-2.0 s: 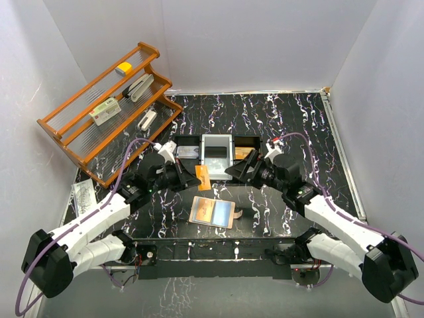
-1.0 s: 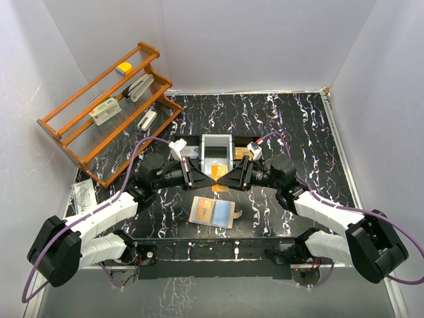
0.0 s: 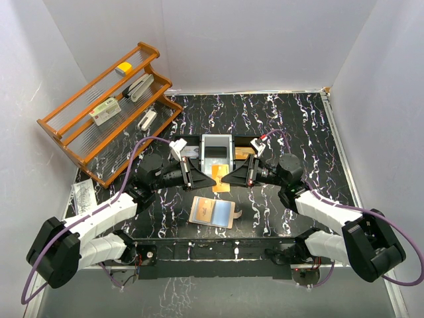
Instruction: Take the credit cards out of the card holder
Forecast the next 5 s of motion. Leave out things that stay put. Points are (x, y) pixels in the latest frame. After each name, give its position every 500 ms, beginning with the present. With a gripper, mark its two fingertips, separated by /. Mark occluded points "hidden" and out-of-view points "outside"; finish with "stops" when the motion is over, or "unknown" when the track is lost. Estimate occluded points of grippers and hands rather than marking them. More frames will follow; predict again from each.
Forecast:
orange credit card: (221, 178) (232, 164) (243, 145) (247, 145) (243, 153) (243, 154) hidden hidden (244, 152) stops
robot's left gripper: (214, 182)/(214, 182) (203, 187)/(214, 181) (188, 185)/(204, 180) (183, 187)/(201, 183) (181, 189)/(199, 185) (179, 188)/(198, 186) (177, 187)/(196, 185) (177, 188)/(196, 185) (178, 188)/(197, 186) (179, 191)/(198, 187) (182, 197)/(201, 193)
robot's right gripper: (222, 179)/(222, 179) (233, 164)/(233, 164) (247, 145)/(247, 145) (251, 144)/(251, 144) (250, 150)/(250, 150) (246, 147)/(246, 147) (243, 155)/(244, 150) (243, 154)/(245, 146) (238, 151)/(242, 141) (239, 131)/(255, 127) (221, 182)/(233, 189)

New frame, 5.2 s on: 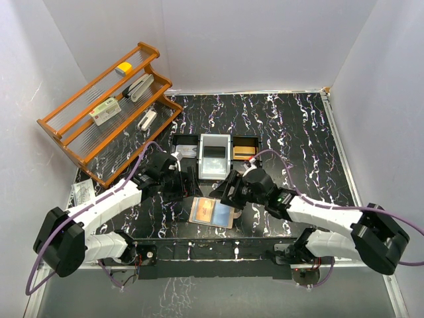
robot's left gripper: (184, 199)/(201, 194) (187, 201)/(201, 198) (193, 203)/(201, 201) (196, 210)/(199, 209) (196, 210)/(196, 210) (196, 211)/(196, 211) (195, 211)/(195, 211) (195, 211)/(195, 211) (195, 211)/(195, 211) (192, 209)/(194, 209) (202, 204)/(204, 204)
robot's right gripper: (211, 194)/(220, 200) (207, 206)/(212, 210) (207, 210)/(210, 212) (208, 210)/(211, 212) (208, 211)/(210, 212) (210, 212)/(210, 212) (213, 211)/(213, 212) (208, 212)/(209, 212) (211, 211)/(211, 211) stops

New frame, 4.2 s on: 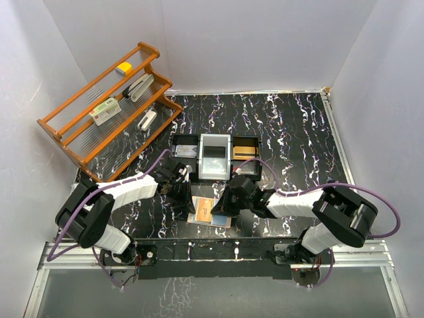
orange credit card: (204, 210) (205, 210) (205, 210) (206, 210) (209, 210) (211, 211) stops
robot's left gripper: (195, 211)/(195, 211) (195, 202)/(199, 202) (200, 210)/(201, 210) (200, 211)/(200, 211) (199, 210)/(200, 210) (203, 206)/(207, 206) (204, 212)/(205, 213) stops

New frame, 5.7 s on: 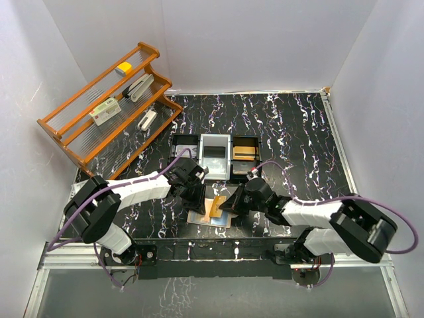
orange credit card: (217, 206) (224, 188) (232, 175) (238, 163) (239, 156) (240, 155) hidden hidden hidden hidden hidden
robot's left gripper: (203, 212)/(205, 212) (198, 200)/(206, 201) (181, 190)/(201, 189) (172, 190)/(194, 189) (170, 192)/(192, 190) (169, 192)/(191, 191) stops
robot's right gripper: (220, 206)/(220, 206) (227, 189)/(227, 189) (235, 166)/(235, 166) (246, 151)/(246, 151) (246, 148)/(246, 148) (246, 148)/(246, 148) (245, 149)/(245, 149) (244, 151)/(244, 149) (244, 153)/(245, 149) (244, 153)/(246, 148) (243, 154)/(246, 145)

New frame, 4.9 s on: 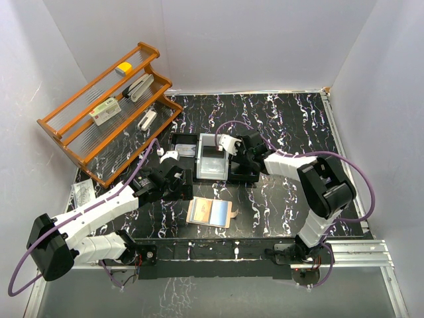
robot's left gripper: (169, 194)/(191, 194) (170, 196)/(192, 195) (169, 195)/(191, 193) (160, 196)/(183, 191) (153, 199)/(174, 189) (152, 198)/(172, 189) (151, 198)/(172, 189) (152, 198)/(173, 189) (162, 200)/(181, 193) (185, 213)/(196, 210) (195, 216)/(201, 215)
robot's right gripper: (243, 155)/(246, 146) (240, 146)/(247, 136) (233, 136)/(252, 134) (213, 191)/(228, 194) (193, 208)/(209, 208) (196, 207)/(212, 207) (195, 208)/(211, 208) stops

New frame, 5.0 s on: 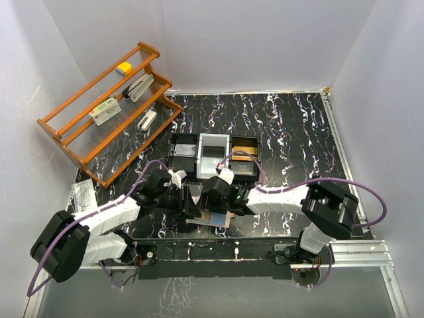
robot's left gripper: (195, 216)/(200, 215) (198, 216)/(202, 215) (199, 214)/(204, 212) (209, 211)/(214, 210) (209, 210)/(217, 210) (195, 205)/(206, 204) (190, 201)/(207, 199) (203, 206)/(214, 205) (208, 207)/(217, 206) (209, 208)/(216, 207) (209, 213)/(215, 212)
robot's right gripper: (198, 206)/(208, 208) (197, 204)/(210, 207) (202, 201)/(217, 205) (214, 194)/(228, 200) (219, 195)/(228, 200) (213, 203)/(223, 207) (213, 206)/(221, 209) (215, 205)/(222, 209) stops

